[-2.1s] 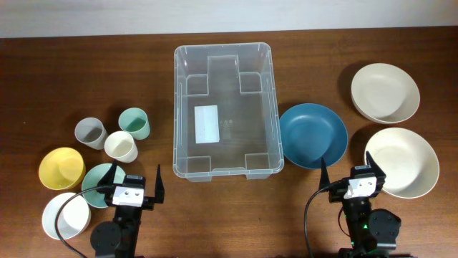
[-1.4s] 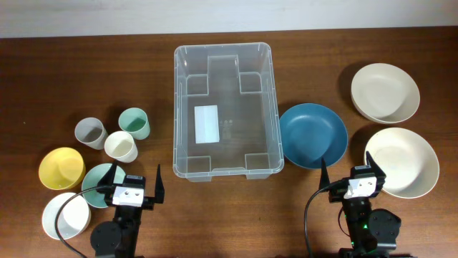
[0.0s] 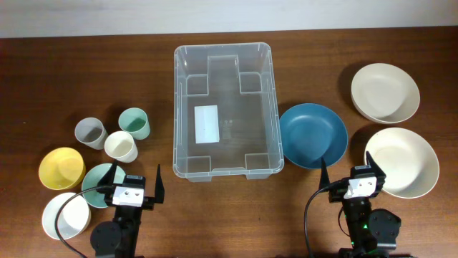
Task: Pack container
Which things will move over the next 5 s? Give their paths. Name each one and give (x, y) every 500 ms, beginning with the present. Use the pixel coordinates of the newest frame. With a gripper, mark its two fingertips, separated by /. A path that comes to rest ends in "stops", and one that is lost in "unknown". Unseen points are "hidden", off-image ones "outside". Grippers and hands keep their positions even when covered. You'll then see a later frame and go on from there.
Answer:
blue bowl: (313, 136) (313, 136) (313, 136) (313, 136) (313, 136) (312, 136) (307, 134) (305, 128) (307, 125) stops
robot's right gripper: (324, 159)/(363, 154) (325, 156)/(361, 156) (335, 155)/(370, 161) (337, 137)/(375, 145) (323, 125)/(356, 131) (317, 132)/(348, 137) (331, 137)/(337, 138) (333, 133)/(333, 133) (362, 96)/(362, 96) (351, 125)/(354, 126) (333, 138)/(342, 143)

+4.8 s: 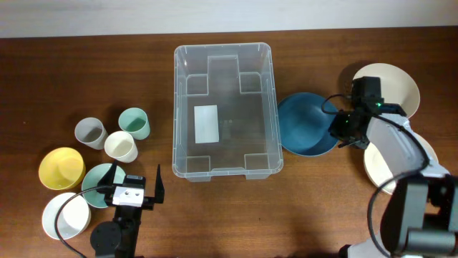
blue bowl: (308, 124) (307, 123) (305, 116) (303, 105) (303, 101) (303, 101) (315, 101) (327, 100) (339, 100) (293, 93) (247, 86)
beige bowl: (385, 93) (385, 93) (385, 93) (385, 93) (385, 93) (385, 93) (390, 93) (395, 92) (401, 92) stops
robot's right gripper: (337, 133)/(347, 138) (326, 133)/(334, 139) (327, 134)/(327, 134) (329, 119)/(329, 119) (343, 98)/(343, 98) (318, 133)/(337, 123) (299, 142)/(316, 122) (306, 130)/(307, 129) (312, 119)/(312, 119) (271, 77)/(272, 77) (214, 115)/(214, 115)

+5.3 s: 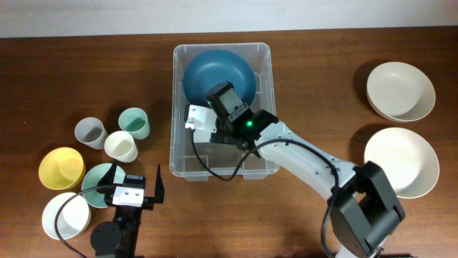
blue bowl: (219, 82) (232, 100) stops
beige bowl: (401, 92) (401, 92) (401, 92) (401, 92) (401, 92) (401, 92) (404, 94) (407, 59) (373, 47) (314, 68) (255, 88)
robot's right gripper: (213, 118)/(213, 118) (221, 122)/(224, 105) (232, 79)/(252, 54) (368, 71)/(401, 66) (359, 98)/(388, 94) (363, 101)/(374, 99) (370, 96)/(370, 96) (373, 67)/(373, 67) (263, 60)/(263, 60) (217, 107)/(217, 107) (219, 112)/(221, 105)

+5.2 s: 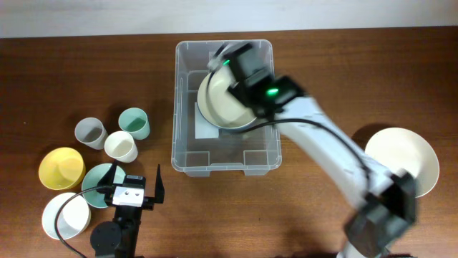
cream bowl: (401, 163) (401, 163) (401, 163) (402, 160) (402, 155) (328, 117) (254, 80) (227, 83) (230, 96) stops
robot's right gripper: (246, 76)/(252, 70) (384, 86)/(405, 95) (370, 125)/(388, 136) (368, 136)/(375, 140) (368, 134)/(368, 134) (286, 53)/(286, 53) (212, 90)/(212, 90) (209, 102)/(213, 89) (302, 48)/(331, 42) (353, 72)/(379, 79) (347, 134)/(386, 144)

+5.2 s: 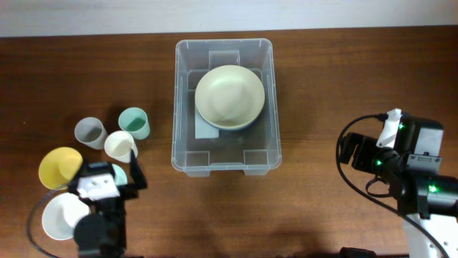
green cup: (135, 123) (135, 123) (135, 123) (135, 123) (133, 111) (132, 100) hidden (243, 134) (250, 151) (255, 153) (256, 152)
robot's left gripper: (88, 158)/(131, 150) (93, 92)/(134, 88) (126, 103)/(158, 100) (139, 119)/(165, 116) (151, 120)/(151, 120) (152, 67)/(153, 67) (236, 109)/(236, 110) (258, 139)/(259, 139) (259, 154)/(261, 156) (245, 119)/(259, 128) (119, 99)/(142, 97)
robot's right gripper: (343, 141)/(380, 151) (339, 142)/(376, 152) (339, 142)/(376, 152) (339, 142)/(376, 152) (339, 142)/(376, 152) (339, 142)/(376, 152) (352, 141)/(388, 156) (355, 143)/(390, 160) stops

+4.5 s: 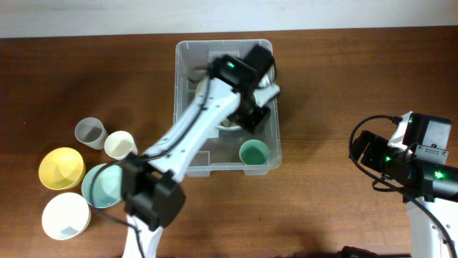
cream cup: (121, 147) (121, 147) (121, 147) (122, 146) (138, 97) hidden hidden (252, 143) (253, 150) stops
gray cup: (92, 133) (92, 133) hidden hidden hidden hidden (92, 133) (92, 133) (92, 133) (92, 133) (100, 126)
robot's left gripper: (245, 119)/(259, 128) (119, 99)/(142, 97) (131, 143)/(151, 140) (137, 146)/(138, 146) (156, 95)/(156, 95) (252, 115)/(252, 116) (261, 145)/(261, 145) (256, 141)/(270, 149) (124, 80)/(158, 80) (85, 122)/(112, 112) (115, 126)/(115, 126)

